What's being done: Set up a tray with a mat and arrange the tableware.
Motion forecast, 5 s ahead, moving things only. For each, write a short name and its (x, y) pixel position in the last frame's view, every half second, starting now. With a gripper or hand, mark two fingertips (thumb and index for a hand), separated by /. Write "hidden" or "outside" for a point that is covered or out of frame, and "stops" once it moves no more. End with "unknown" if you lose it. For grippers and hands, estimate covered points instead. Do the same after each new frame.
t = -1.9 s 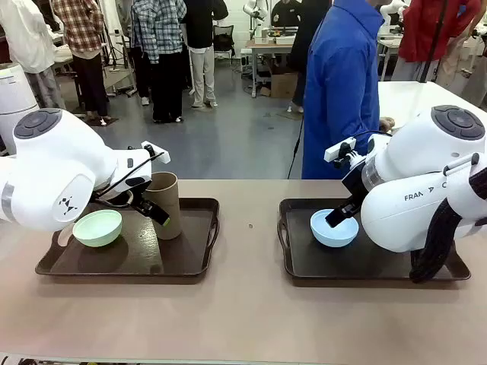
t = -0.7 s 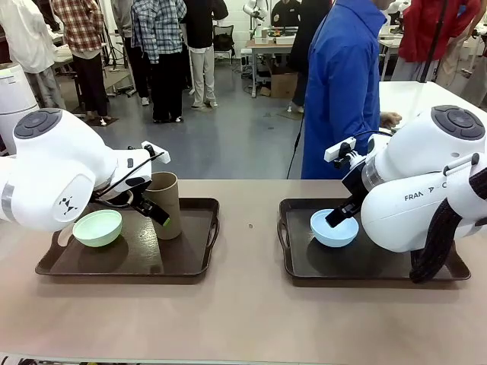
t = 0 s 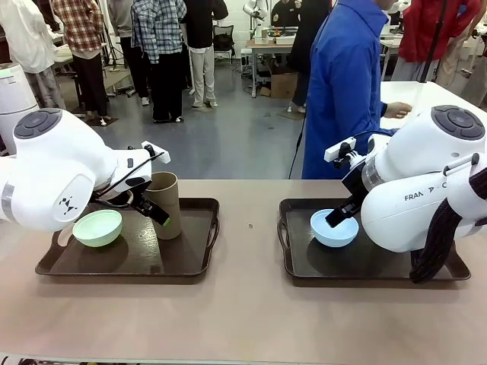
light teal cloth mat: hidden hidden hidden hidden (426, 114) (420, 116) (413, 117) (359, 127) (304, 135) (266, 137) (223, 135)
left gripper: (167, 224)/(157, 218) (162, 217)/(153, 212) (156, 225)/(146, 218) (149, 233)/(140, 224) (136, 235)/(126, 226) (97, 216)/(83, 216) (58, 197)/(41, 205) (34, 195)/(15, 206) (21, 196)/(3, 208) stops
right gripper: (329, 225)/(333, 218) (323, 227)/(329, 221) (360, 234)/(366, 226) (397, 241)/(403, 231) (426, 246)/(432, 236) outside outside outside outside outside outside
hand on the left: outside outside outside outside outside outside (407, 116)/(408, 124) (347, 122)/(345, 130) (291, 125)/(285, 134) (262, 124)/(254, 131) (224, 119)/(216, 126)
hand on the right: (404, 113)/(412, 108) (406, 114)/(413, 109) (413, 111)/(423, 107) (421, 108)/(432, 104) (425, 105)/(438, 103) (415, 107)/(428, 106) (406, 108)/(417, 109) (364, 119)/(372, 122) (318, 128)/(323, 135) (279, 134)/(281, 142) (237, 133)/(237, 143)

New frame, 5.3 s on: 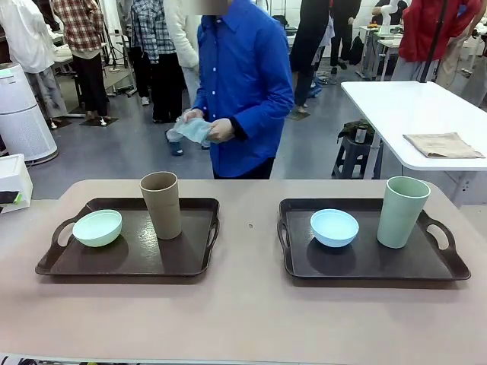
light teal cloth mat: (193, 130) (173, 141) (161, 156) (163, 158) (157, 157) (151, 156) (151, 155) (157, 150) (154, 144) (152, 141) (159, 138)
left gripper: (20, 198)/(2, 209) (20, 198)/(2, 209) (20, 198)/(2, 209) (20, 198)/(2, 209) (20, 198)/(2, 209) (20, 198)/(2, 209) (14, 194)/(1, 204) (5, 188)/(0, 196) outside outside outside
right gripper: outside outside outside outside outside outside outside outside outside (343, 134)/(352, 113) (323, 141)/(327, 122)
hand on the left: (195, 114)/(186, 122) (164, 125)/(161, 134) (145, 148)/(139, 151) (148, 149)/(139, 156) (139, 148)/(131, 154) (131, 148)/(123, 153) (132, 145)/(124, 150) (140, 134)/(131, 143) (143, 120)/(137, 130) (161, 112)/(157, 122) (176, 111)/(177, 120)
hand on the right: (208, 127)/(207, 137) (188, 138)/(190, 148) (184, 154)/(188, 161) (189, 154)/(195, 160) (185, 152)/(190, 159) (180, 150)/(185, 157) (179, 148)/(186, 157) (183, 148)/(191, 157) (175, 138)/(176, 149) (170, 122)/(161, 134) (182, 122)/(174, 132)

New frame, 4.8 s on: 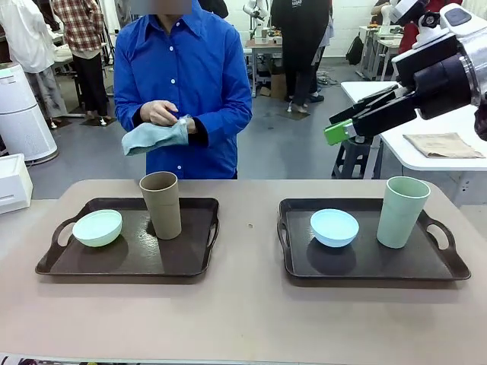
tall brown cup: (162, 205) (162, 205) (162, 205) (162, 205) (162, 205) (162, 205) (162, 205) (160, 206) (157, 207) (154, 208) (146, 208)
light teal cloth mat: (155, 137) (165, 139) (169, 138) (169, 136) (169, 133) (167, 132) (164, 131) (166, 133) (168, 134) (178, 138) (178, 141)
left gripper: outside outside outside outside (80, 198)/(43, 199) (83, 202)/(47, 202) (85, 205)/(50, 205) (92, 215)/(58, 213) (99, 224)/(67, 221) (103, 230)/(72, 226) (100, 231)/(75, 228)
right gripper: (326, 138)/(330, 120) (318, 146)/(321, 125) (290, 163)/(293, 140) (248, 187)/(252, 163) (207, 211)/(211, 185) (202, 204)/(205, 178) (198, 197)/(199, 172) (185, 208)/(187, 183) (171, 219)/(175, 195) (157, 227)/(161, 203) (148, 228)/(154, 205)
hand on the left: (176, 109)/(176, 121) (175, 113)/(180, 119) (168, 104)/(174, 110) (156, 87)/(163, 95) (144, 71)/(151, 81) (146, 72)/(153, 81) (149, 73)/(154, 81) (149, 88)/(153, 96) (148, 102)/(151, 111) (164, 103)/(157, 113) (174, 100)/(173, 112)
hand on the right: (179, 123)/(170, 133) (186, 121)/(179, 131) (192, 130)/(186, 140) (196, 146)/(194, 155) (200, 163)/(202, 171) (181, 131)/(181, 141) (162, 100)/(161, 112) (166, 96)/(165, 106) (171, 92)/(170, 101) (175, 97)/(177, 105) (175, 100)/(179, 109)

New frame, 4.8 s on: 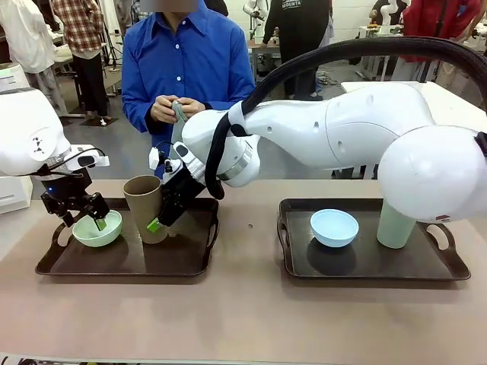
light green bowl: (97, 228) (97, 228) (100, 226) (102, 224) (103, 217) (79, 177) stops
tall brown cup: (147, 208) (145, 208) (151, 200) (157, 193) (165, 182) (189, 158) stops
light teal cloth mat: (180, 141) (177, 141) (173, 140) (169, 139) (164, 139) (143, 137) (135, 198) (133, 215) (130, 232) (128, 249) (129, 244)
left gripper: (102, 230)/(72, 226) (97, 232)/(79, 230) (93, 228)/(81, 228) (90, 225)/(82, 225) (87, 217)/(83, 218) (61, 179)/(57, 180) stops
right gripper: (149, 229)/(154, 205) (147, 227)/(152, 205) (153, 220)/(158, 200) (158, 214)/(163, 194) (167, 203)/(171, 185) (189, 186)/(193, 165) stops
hand on the left: (177, 99)/(174, 111) (170, 101)/(172, 113) (157, 99)/(160, 110) (145, 97)/(148, 107) (128, 94)/(132, 104) (70, 105)/(78, 115) (47, 188)/(55, 206) (56, 192)/(60, 209) (64, 197)/(66, 212) (73, 202)/(72, 214) (92, 166)/(88, 180)
hand on the right: (177, 100)/(181, 109) (170, 100)/(177, 109) outside outside outside outside (218, 196)/(215, 211) (217, 197)/(217, 212) (217, 198)/(219, 213) (217, 198)/(221, 214) (218, 187)/(221, 195)

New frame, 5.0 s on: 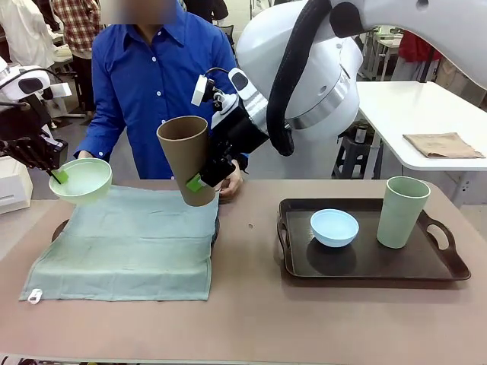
light green bowl: (81, 180) (81, 180) (81, 180) (85, 192) (96, 202) (110, 211) (115, 212) (116, 214) (119, 223) stops
tall brown cup: (187, 160) (187, 160) (187, 160) (185, 167) (169, 186) (167, 201) (168, 203) (172, 201) (174, 206) stops
left gripper: (62, 182)/(59, 183) (62, 182)/(59, 183) (62, 182)/(59, 183) (68, 193)/(64, 195) (80, 203)/(76, 205) (94, 213)/(91, 214) (100, 214)/(96, 216) (101, 217)/(97, 218) (104, 223)/(100, 224) (107, 225)/(97, 225) (110, 225)/(92, 224)
right gripper: (189, 186)/(192, 166) (189, 186)/(192, 166) (189, 186)/(192, 166) (187, 194)/(189, 173) (172, 212)/(173, 193) (169, 224)/(171, 204) (170, 225)/(172, 206) (173, 223)/(176, 204) (174, 227)/(177, 208) (179, 231)/(183, 211) (186, 234)/(190, 213)
hand on the left: (92, 166)/(88, 180) (97, 161)/(88, 169) (165, 157)/(166, 166) (159, 159)/(159, 168) (156, 159)/(153, 169) (164, 163)/(159, 172) (195, 154)/(190, 163) outside outside outside (361, 155)/(356, 162)
hand on the right: (218, 187)/(221, 195) (231, 172)/(227, 180) (234, 157)/(231, 163) outside outside outside outside outside (307, 132)/(313, 135) outside outside

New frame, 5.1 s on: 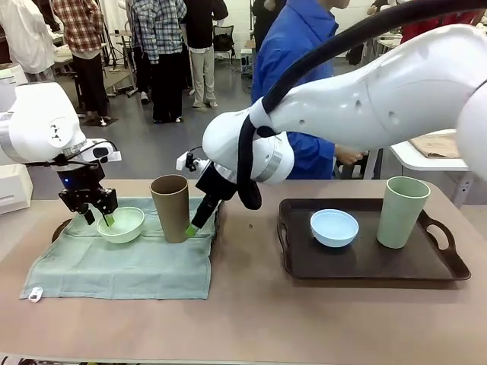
beige cloth mat: (444, 145) (444, 145) (445, 145) (446, 142) (445, 136) (444, 129) (437, 127) (419, 133) (385, 140) (343, 140) (321, 139)
left gripper: (110, 225)/(91, 224) (105, 211)/(84, 209) (96, 188)/(74, 184) (88, 165)/(63, 160) (88, 166)/(64, 161) (88, 167)/(64, 162) (88, 167)/(64, 163) (86, 163)/(62, 161) (83, 155)/(62, 160) (72, 146)/(57, 160) (33, 140)/(23, 162)
right gripper: (187, 235)/(192, 213) (230, 214)/(249, 196) (254, 196)/(288, 182) (252, 189)/(295, 178) (252, 189)/(295, 178) (252, 189)/(295, 178) (252, 189)/(295, 178) (256, 184)/(298, 177) (284, 169)/(324, 176) (345, 164)/(379, 187) (422, 152)/(443, 185)
hand on the left: (361, 155)/(356, 162) (408, 147)/(403, 155) (443, 143)/(440, 152) (453, 140)/(451, 150) (449, 129)/(448, 139) (445, 117)/(446, 128) (435, 113)/(438, 126) (410, 121)/(412, 133) (368, 124)/(366, 136) (326, 122)/(322, 136) (309, 122)/(301, 134)
hand on the right: outside outside (407, 123)/(416, 121) (418, 122)/(426, 122) (422, 116)/(432, 116) (426, 111)/(437, 110) (426, 110)/(438, 111) (418, 117)/(427, 122) (411, 122)/(415, 128) outside (340, 130)/(349, 135)

